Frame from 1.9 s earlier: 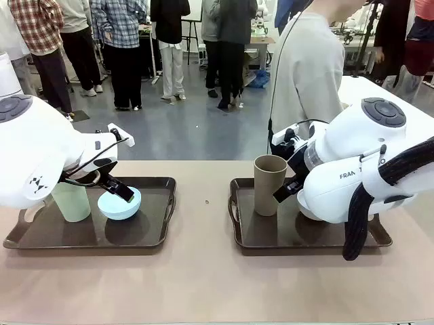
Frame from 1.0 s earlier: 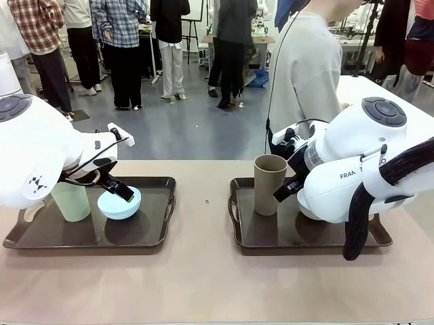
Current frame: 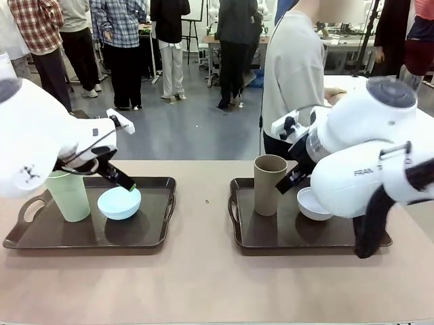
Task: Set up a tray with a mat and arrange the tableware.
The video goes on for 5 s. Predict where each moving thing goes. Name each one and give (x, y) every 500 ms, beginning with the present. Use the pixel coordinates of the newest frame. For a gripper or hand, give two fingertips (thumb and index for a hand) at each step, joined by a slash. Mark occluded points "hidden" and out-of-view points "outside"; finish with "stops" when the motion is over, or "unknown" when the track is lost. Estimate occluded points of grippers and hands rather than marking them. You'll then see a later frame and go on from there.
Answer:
beige cloth mat: (346, 105) hidden hidden (303, 123) (280, 130) (273, 135) (277, 138) (282, 141) (287, 143) (283, 145) (278, 140)
hand on the left: (343, 95)/(347, 101) outside (315, 108)/(319, 114) (302, 115)/(301, 122) (263, 125)/(261, 131) (247, 131)/(246, 136) (248, 133)/(248, 138) (253, 134)/(252, 139) (257, 136)/(257, 141) (252, 137)/(252, 142) (247, 132)/(248, 137)
hand on the right: (340, 92)/(347, 93) outside (323, 95)/(328, 98) (314, 108)/(320, 110) (294, 121)/(301, 122) (292, 126)/(299, 128) (299, 130)/(306, 132) (306, 133)/(313, 135) (313, 136)/(320, 138) (310, 138)/(317, 140) (304, 133)/(310, 135)
robot's left gripper: (130, 188)/(107, 173) (114, 165)/(88, 146) (113, 178)/(88, 161) (91, 198)/(65, 185) (44, 165)/(18, 168) outside outside outside stops
robot's right gripper: (303, 171)/(280, 189) (323, 138)/(294, 162) (325, 158)/(298, 179) (338, 196)/(308, 212) (390, 164)/(361, 162) outside/(428, 155) outside outside stops

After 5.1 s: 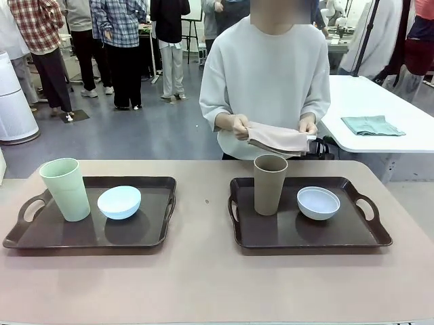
beige cloth mat: (277, 139) (275, 135) (273, 131) (272, 127) (273, 127) (274, 126) (275, 127) (276, 131) (277, 133) (276, 134) (273, 134)
hand on the left: (246, 131)/(247, 135) (259, 121)/(257, 126) (271, 112)/(266, 118) (279, 105)/(272, 111) (269, 107)/(264, 112) (259, 109)/(256, 114) (258, 108)/(257, 115) (269, 105)/(272, 116) (277, 103)/(279, 118) (275, 105)/(280, 118) (273, 108)/(280, 117)
hand on the right: (302, 131)/(309, 133) (293, 127)/(298, 130) (285, 123)/(287, 127) (278, 118)/(279, 123) (284, 112)/(283, 118) (290, 106)/(287, 113) (291, 103)/(288, 110) (285, 102)/(287, 112) (281, 103)/(285, 112) (277, 103)/(281, 111) (275, 106)/(279, 112)
robot's left gripper: outside outside (3, 140)/outside (83, 163)/(77, 146) (141, 180)/(137, 160) (163, 184)/(158, 166) (160, 182)/(156, 163) (207, 188)/(206, 169) (235, 194)/(237, 173) (239, 189)/(238, 171) (239, 190)/(238, 171)
robot's right gripper: outside outside outside/(425, 149) (395, 163)/(363, 156) (377, 187)/(344, 183) (379, 185)/(348, 179) (375, 188)/(344, 182) (367, 199)/(336, 194) (364, 203)/(334, 199) stops

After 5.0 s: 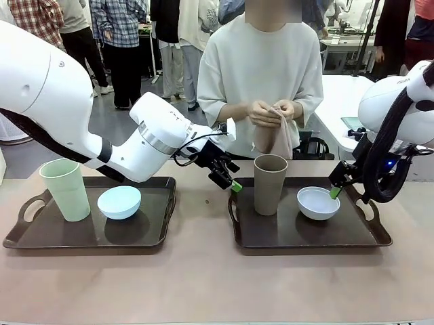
tall brown cup: (269, 184) (269, 184) (269, 184) (269, 184) (270, 184) (273, 183) (274, 183) (273, 182) (275, 180) (281, 162) (293, 142)
white bowl: (318, 203) (318, 203) (318, 203) (318, 203) (318, 203) (318, 203) (319, 203) (321, 204) (325, 202) (344, 183) (363, 164)
beige cloth mat: (273, 134) (268, 135) (275, 136) (269, 125) (261, 117) (267, 116) (274, 119) (274, 125) (268, 122) (269, 124) (277, 123)
hand on the left: (273, 108)/(280, 117) (272, 110)/(273, 116) (253, 109)/(252, 116) (227, 95)/(228, 102) (256, 58)/(254, 65) (275, 63)/(271, 69) (272, 75)/(269, 82) (262, 81)/(262, 88) (262, 86)/(260, 92) (268, 88)/(266, 94) (248, 85)/(248, 93)
hand on the right: (275, 106)/(279, 112) (275, 111)/(280, 117) (306, 113)/(311, 118) (324, 108)/(325, 115) (306, 117)/(309, 123) (285, 82)/(285, 89) (284, 75)/(284, 81) (295, 89)/(298, 94) (283, 90)/(284, 96) (273, 89)/(272, 95) (310, 82)/(309, 88)
robot's left gripper: (239, 190)/(238, 171) (249, 191)/(248, 171) (244, 200)/(244, 181) (255, 204)/(253, 186) (260, 203)/(258, 185) (271, 205)/(269, 187) (279, 204)/(278, 194) (277, 205)/(275, 190) (279, 198)/(278, 195) (282, 192)/(280, 173) (295, 172)/(290, 150)
robot's right gripper: (363, 202)/(333, 197) (360, 204)/(330, 200) (359, 208)/(329, 204) (353, 205)/(324, 202) (348, 204)/(321, 200) (347, 204)/(320, 200) (334, 205)/(330, 205) (336, 205)/(335, 205) (339, 205)/(338, 205) (358, 187)/(356, 187) (384, 163)/(382, 163)

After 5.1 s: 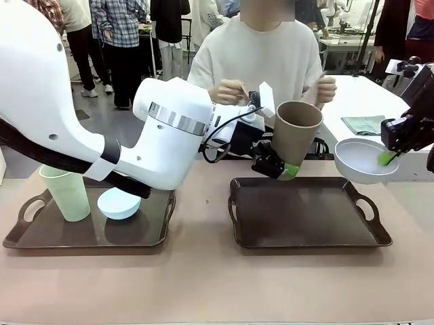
tall brown cup: (295, 139) (303, 135) (302, 135) (302, 135) (302, 135) (302, 135) (302, 135) (301, 135) (299, 135) (276, 157) (277, 182)
white bowl: (366, 161) (364, 161) (365, 159) (365, 159) (365, 159) (365, 159) (365, 159) (365, 159) (364, 160) (349, 193) (333, 198)
beige cloth mat: (278, 122) (286, 100) (291, 142) (300, 193) (305, 222) stops
hand on the left: (243, 84)/(243, 92) (226, 53)/(228, 62) (235, 144)/(233, 151) (235, 179)/(230, 188) (243, 199)/(230, 219) (229, 180)/(225, 191) (237, 169)/(228, 180) (237, 156)/(229, 159) outside (226, 160)/(222, 165) (224, 158)/(221, 165)
hand on the right: (319, 81)/(319, 86) (355, 48)/(351, 55) (368, 115)/(373, 121) (389, 178)/(389, 189) (376, 197)/(391, 216) (342, 172)/(350, 180) (331, 165)/(334, 171) (311, 155)/(315, 158) outside (311, 157)/(313, 163) (304, 158)/(307, 165)
robot's left gripper: (298, 170)/(293, 147) (306, 168)/(300, 143) (304, 168)/(299, 143) (304, 168)/(299, 143) (304, 168)/(299, 143) (304, 168)/(299, 143) (304, 168)/(299, 143) (304, 168)/(299, 143) (302, 167)/(296, 144) (286, 184)/(280, 164) (286, 207)/(280, 188)
robot's right gripper: (384, 162)/(383, 162) (382, 162)/(380, 162) (383, 160)/(382, 160) (383, 160)/(382, 160) (383, 160)/(382, 160) (383, 160)/(382, 160) (383, 160)/(382, 160) (383, 160)/(382, 160) (382, 163)/(380, 163) (367, 195)/(365, 195) (350, 200)/(348, 200)

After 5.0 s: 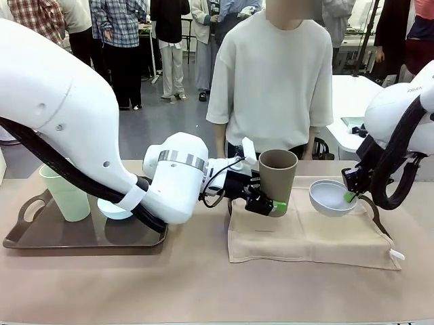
white bowl: (333, 198) (330, 199) (327, 201) (324, 203) (322, 204) stops
teal cloth mat: (372, 126) (372, 126) (372, 126) hidden hidden hidden (370, 125) (359, 122) (338, 122) (317, 124) (284, 124)
hand on the left: (224, 158)/(221, 165) (235, 163)/(232, 169) (245, 167)/(243, 174) (275, 158)/(274, 165) (317, 139)/(318, 146) (359, 121)/(363, 127) (374, 120)/(377, 126) (367, 120)/(366, 128) (346, 118)/(345, 123) (320, 110)/(319, 117) (280, 111)/(277, 117)
hand on the right: (304, 158)/(307, 165) (300, 150)/(303, 155) (296, 142)/(300, 145) (301, 131)/(306, 133) (311, 119)/(318, 118) (321, 106)/(331, 104) (344, 112)/(353, 109) (344, 113)/(353, 112) (323, 110)/(333, 111) (309, 105)/(318, 107) (286, 108)/(293, 110)
robot's left gripper: (286, 207)/(280, 188) (286, 207)/(280, 188) (283, 215)/(278, 197) (286, 210)/(281, 191) (286, 214)/(281, 193) (285, 217)/(280, 195) (269, 216)/(263, 197) (239, 217)/(230, 197) (208, 192)/(190, 175) (210, 177)/(184, 164) (210, 177)/(185, 163)
robot's right gripper: (350, 200)/(348, 200) (349, 200)/(348, 200) (345, 205)/(344, 204) (337, 205)/(336, 205) (341, 207)/(330, 207) (345, 206)/(330, 206) (365, 200)/(339, 200) (394, 191)/(364, 193) (416, 181)/(384, 183) stops

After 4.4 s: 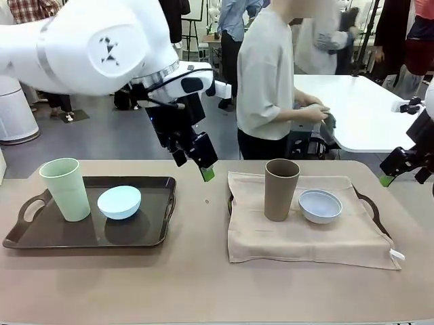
teal cloth mat: (323, 124) (290, 124) (257, 124) (221, 125) (180, 126) (138, 127) (115, 135) (101, 140) (102, 144) (102, 145) (106, 144)
hand on the left: (328, 110)/(327, 116) (288, 111)/(285, 117) (247, 112)/(244, 118) (207, 111)/(204, 117) (167, 109)/(166, 114) (128, 106)/(128, 111) (100, 113)/(99, 117) (79, 121)/(73, 123) (77, 127)/(67, 129) (77, 128)/(66, 131) (82, 126)/(71, 129)
hand on the right: (314, 104)/(323, 106) (290, 107)/(298, 109) (267, 110)/(273, 113) (237, 115)/(242, 118) (198, 122)/(200, 127) (159, 130)/(159, 135) (140, 133)/(141, 138) (131, 131)/(135, 137) (136, 131)/(140, 137) (136, 135)/(140, 140) (140, 135)/(144, 140)
robot's left gripper: (209, 178)/(183, 164) (210, 177)/(185, 163) (210, 177)/(185, 164) (178, 168)/(149, 159) (65, 161)/(31, 163) (12, 154)/outside (19, 159)/outside outside outside outside outside
robot's right gripper: (416, 181)/(383, 184) (417, 180)/(383, 182) (417, 179)/(384, 182) (433, 181)/(399, 180) outside outside outside outside outside outside outside

